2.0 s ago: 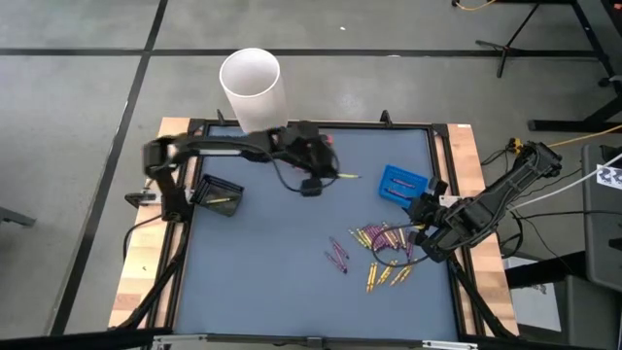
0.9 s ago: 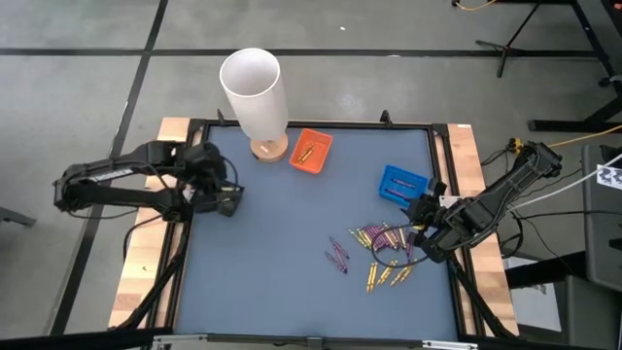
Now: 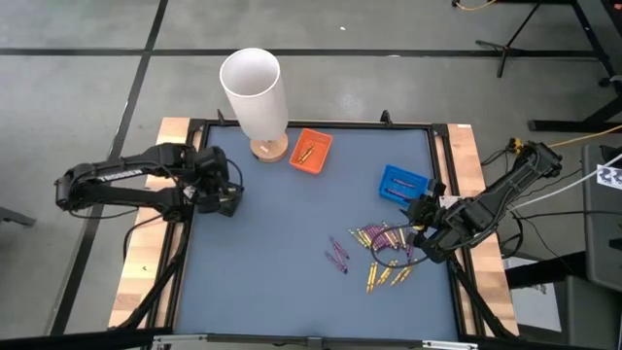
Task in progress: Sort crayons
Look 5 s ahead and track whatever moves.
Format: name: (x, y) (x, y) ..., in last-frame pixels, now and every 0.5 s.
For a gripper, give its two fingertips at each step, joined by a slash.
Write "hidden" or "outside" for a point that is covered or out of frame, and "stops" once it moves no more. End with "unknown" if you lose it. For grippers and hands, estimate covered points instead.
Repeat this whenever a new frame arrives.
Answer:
robot's right gripper: (401, 210)/(404, 202) (401, 209)/(404, 202) (400, 210)/(403, 203) (386, 234)/(388, 227) (392, 267)/(392, 259) (409, 264)/(408, 256) (415, 264)/(414, 256) (414, 267)/(412, 260) (414, 267)/(411, 260) stops

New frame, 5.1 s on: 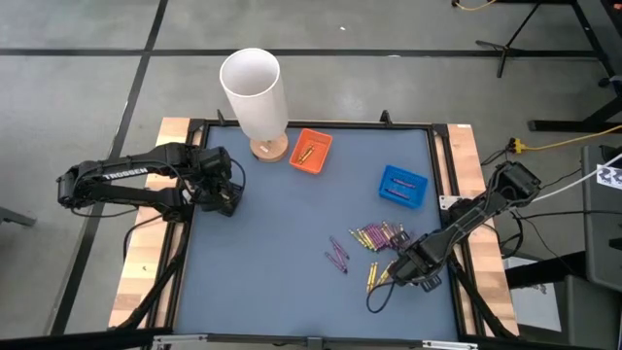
golden yellow crayon: hidden hidden hidden hidden (336, 201) (318, 167) (316, 156) (315, 157) (311, 156) stops
robot's left gripper: (219, 185)/(220, 190) (221, 184)/(222, 189) (235, 182)/(236, 187) (255, 175)/(256, 181) (259, 181)/(259, 187) (260, 181)/(261, 187) (265, 178)/(266, 184) (266, 181)/(266, 187) (271, 187)/(271, 193) (293, 202)/(293, 208) (313, 220)/(311, 227)
robot's right gripper: (411, 267)/(407, 262) (409, 267)/(408, 265) (402, 274)/(401, 273) (370, 243)/(369, 241) (340, 192)/(339, 191) (328, 155)/(328, 154) (324, 146)/(324, 145) (324, 148)/(323, 145) (325, 150)/(322, 143) (325, 154)/(322, 147) (338, 165)/(337, 158)

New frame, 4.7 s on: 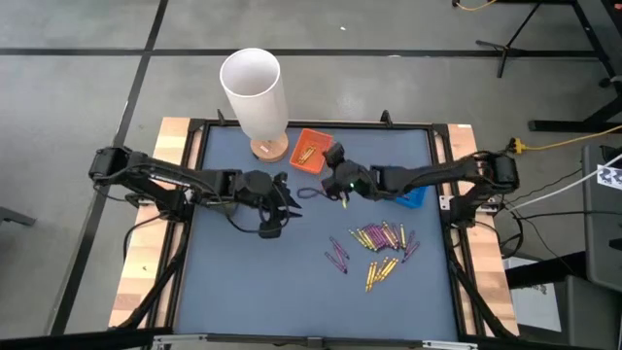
purple crayon: (339, 248) (339, 248) (339, 248) (339, 248) (339, 248) (339, 248) (339, 248) (340, 248) (345, 248) (351, 249) (353, 249)
robot's left gripper: (303, 211)/(302, 217) (321, 228)/(319, 234) (329, 243)/(327, 249) (336, 257)/(333, 263) (332, 255)/(330, 260) (329, 257)/(327, 262) (328, 257)/(326, 262) (327, 259)/(327, 260) (330, 258)/(330, 259) (340, 251)/(340, 252) (345, 247)/(344, 248)
robot's right gripper: (327, 159)/(324, 153) (351, 174)/(351, 166) (374, 194)/(376, 185) (371, 207)/(373, 198) (365, 219)/(366, 209) (363, 222)/(364, 212) (370, 228)/(371, 218) (369, 250)/(369, 240) (358, 257)/(358, 247) (352, 259)/(352, 249) (352, 255)/(352, 245)

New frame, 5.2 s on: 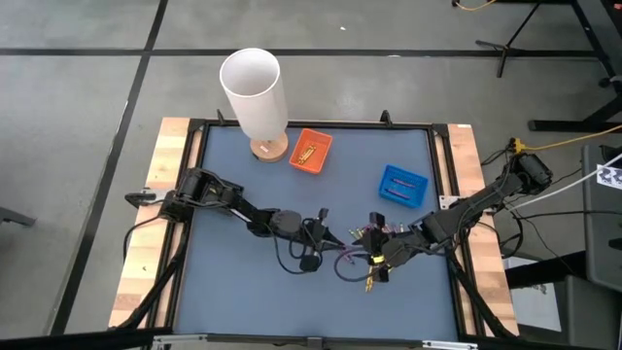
purple crayon: (354, 249) (354, 249) (354, 249) (355, 249) (356, 249) hidden hidden hidden hidden (400, 185) (400, 183)
robot's right gripper: (353, 255)/(353, 245) (356, 254)/(356, 244) (357, 253)/(357, 243) (357, 253)/(357, 243) (357, 248)/(357, 247) (359, 245)/(359, 244) (380, 217)/(381, 215) (403, 198)/(404, 196) (408, 195)/(408, 193) (407, 197)/(409, 191) (405, 200)/(408, 190)

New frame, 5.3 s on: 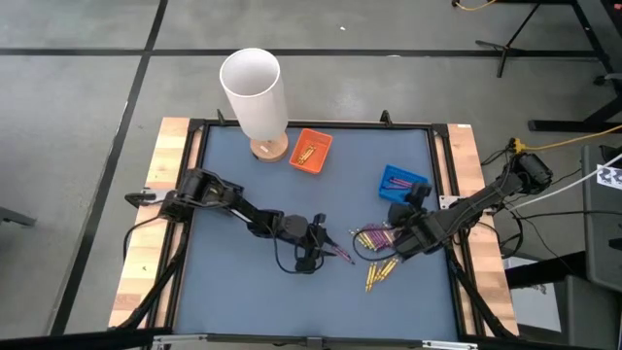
purple crayon: (345, 254) (345, 254) (345, 254) (345, 253) (345, 253) (345, 251) (350, 249) (355, 248) stops
robot's left gripper: (338, 248)/(336, 255) (335, 247)/(333, 254) (333, 248)/(331, 255) (335, 247)/(333, 254) (336, 247)/(335, 254) (335, 251)/(335, 251) (344, 248)/(343, 248) (359, 247)/(358, 247) (362, 246)/(362, 247) (362, 246)/(362, 247) (362, 239)/(360, 248)
robot's right gripper: (398, 204)/(401, 195) (386, 211)/(390, 201) (380, 219)/(383, 209) (374, 224)/(377, 213) (371, 225)/(374, 215) (366, 229)/(369, 218) (358, 250)/(360, 239) (360, 254)/(361, 243) (364, 257)/(364, 246) (365, 251)/(365, 250) (364, 247)/(364, 245)

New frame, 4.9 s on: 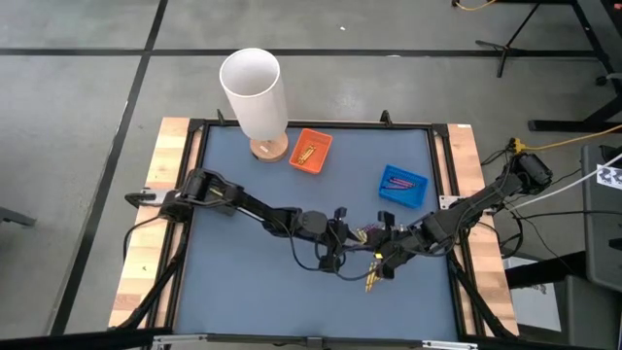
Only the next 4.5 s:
purple crayon: (360, 249) hidden hidden hidden hidden hidden (401, 188) stops
robot's left gripper: (363, 243)/(362, 249) (342, 227)/(340, 237) (311, 231)/(308, 241) (303, 244)/(300, 254) stops
robot's right gripper: (364, 248)/(364, 246) (372, 225)/(373, 223) (392, 202)/(393, 200) (399, 190)/(399, 188) (402, 191)/(404, 183) (381, 225)/(383, 217) (379, 261)/(377, 252) (398, 277)/(394, 268) stops

